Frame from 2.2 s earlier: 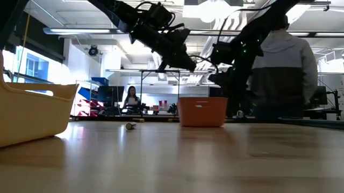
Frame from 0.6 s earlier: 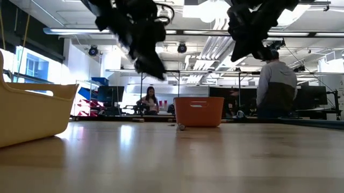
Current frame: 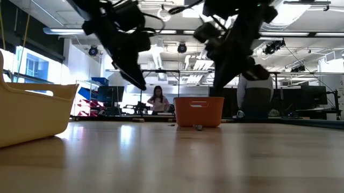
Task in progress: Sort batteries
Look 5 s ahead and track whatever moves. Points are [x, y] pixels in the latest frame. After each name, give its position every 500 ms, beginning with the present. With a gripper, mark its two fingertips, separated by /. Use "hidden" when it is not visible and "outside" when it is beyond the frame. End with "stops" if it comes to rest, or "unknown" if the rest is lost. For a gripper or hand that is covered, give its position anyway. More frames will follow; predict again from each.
cylindrical battery: [198, 128] [212, 128] [225, 127] [214, 110] [202, 93] hidden hidden hidden hidden hidden hidden
robot's left gripper: [145, 89]/[144, 85] [118, 92]/[118, 92] [123, 88]/[123, 88] [129, 78]/[129, 78] [133, 73]/[133, 73] [137, 68]/[137, 68] [139, 66]/[139, 66] [140, 73]/[140, 73] [143, 70]/[143, 70] stops
robot's right gripper: [215, 90]/[215, 90] [207, 112]/[210, 113] [214, 124]/[230, 124] [250, 125]/[251, 124] [211, 75]/[212, 75] [193, 100]/[200, 103] [196, 72]/[203, 76] [220, 112]/[228, 114] [224, 118]/[230, 118] [228, 121]/[230, 120] [235, 124]/[236, 124]

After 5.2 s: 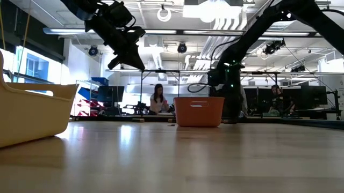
cylindrical battery: [229, 122] [229, 122] [229, 122] [229, 122] [220, 104] [206, 79] hidden hidden hidden hidden hidden
robot's left gripper: [144, 69]/[144, 69] [144, 69]/[144, 69] [144, 69]/[144, 69] [144, 69]/[144, 69] [144, 69]/[144, 69] [135, 61]/[135, 61] [94, 82]/[100, 81] [70, 108]/[79, 112] [71, 112]/[81, 115] [69, 118]/[75, 120] [72, 120]/[79, 121]
robot's right gripper: [234, 123]/[235, 122] [237, 125]/[238, 125] [227, 124]/[227, 123] [229, 127]/[229, 127] [233, 107]/[233, 108] [198, 84]/[199, 85] [193, 97]/[198, 103] [191, 89]/[196, 96] [189, 88]/[193, 94] [190, 88]/[194, 95] [192, 89]/[196, 96]

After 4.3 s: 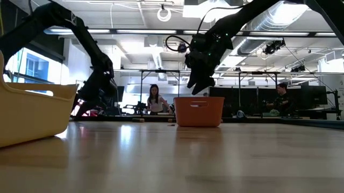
cylindrical battery: [71, 119] [71, 119] [71, 119] [71, 119] [71, 119] [71, 119] [73, 114] [81, 89] [88, 66] hidden hidden
robot's left gripper: [67, 115]/[74, 118] [70, 120]/[77, 121] [73, 120]/[79, 121] [69, 117]/[74, 119] [68, 118]/[72, 121] [72, 121]/[73, 121] [72, 113]/[73, 113] [85, 94]/[86, 94] [82, 44]/[83, 43] outside outside
robot's right gripper: [188, 87]/[192, 94] [192, 89]/[196, 96] [190, 88]/[195, 95] [189, 88]/[195, 95] [187, 87]/[193, 95] [190, 87]/[196, 96] [192, 88]/[197, 96] [194, 89]/[199, 96] [194, 89]/[199, 96] [188, 67]/[189, 77] [188, 34]/[191, 48]

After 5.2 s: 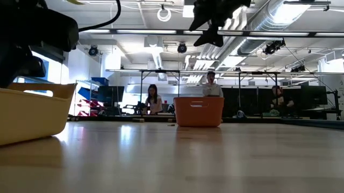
cylindrical battery: [220, 121] [220, 121] [220, 121] [220, 121] [220, 121] [222, 122] [224, 121] [217, 106] [204, 85] hidden hidden
robot's left gripper: outside [59, 59]/[60, 43] [128, 64]/[135, 54] [132, 60]/[138, 50] [128, 64]/[134, 54] [127, 66]/[133, 56] [130, 61]/[136, 52] [126, 34]/[130, 24] [120, 36]/[123, 26] [120, 33]/[122, 23] [122, 39]/[126, 30]
robot's right gripper: [190, 31]/[194, 45] [206, 58]/[214, 66] [228, 113]/[232, 114] [227, 115]/[223, 114] [220, 121]/[215, 119] [220, 121]/[217, 121] [224, 127]/[224, 127] [225, 102]/[225, 103] [192, 88]/[193, 89] [198, 87]/[204, 91] [219, 99]/[219, 99]

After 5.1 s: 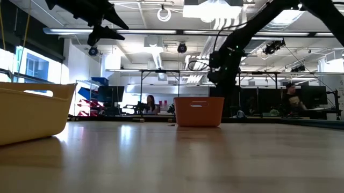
orange basket: [198, 112] [198, 112] [198, 112] [213, 112] [227, 112] [241, 112] [256, 112] stops
robot's left gripper: [125, 39]/[129, 30] [133, 48]/[137, 40] [133, 42]/[137, 33] [133, 38]/[136, 30] [133, 38]/[136, 30] [132, 39]/[135, 30] [132, 39]/[135, 30] [134, 34]/[137, 26] [134, 34]/[138, 25] [134, 36]/[137, 27] [132, 39]/[136, 31]
robot's right gripper: [219, 104]/[219, 104] [193, 102]/[193, 102] [166, 97]/[166, 97] [174, 113]/[174, 113] [197, 111]/[197, 111] [215, 113]/[215, 113] [229, 113]/[229, 113] [195, 102]/[195, 102] [196, 110]/[197, 111] [195, 117]/[195, 117] [200, 130]/[200, 129]

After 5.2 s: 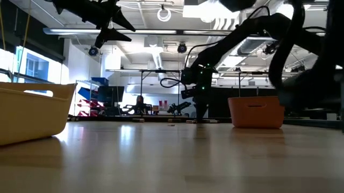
cylindrical battery: [200, 121] [200, 98] [239, 92] hidden hidden hidden hidden hidden hidden hidden hidden
cylindrical battery: [209, 121] [209, 121] [209, 121] [209, 121] [209, 121] [209, 121] [209, 121] [207, 121] [207, 121] [207, 95] [230, 77]
cylindrical battery: [213, 122] [219, 122] [228, 123] [232, 123] stops
robot's left gripper: [131, 40]/[135, 32] [133, 37]/[136, 28] [134, 35]/[136, 25] [134, 35]/[136, 25] [135, 33]/[137, 23] [137, 29]/[139, 19] stops
robot's right gripper: [201, 129]/[201, 129] [197, 98]/[197, 98] [235, 93]/[235, 93] [248, 103]/[252, 103] [208, 87]/[212, 89] [208, 117]/[207, 117] [213, 125]/[212, 124] [208, 125]/[209, 124] [206, 126]/[207, 126] [206, 97]/[206, 98] [228, 77]/[228, 77]

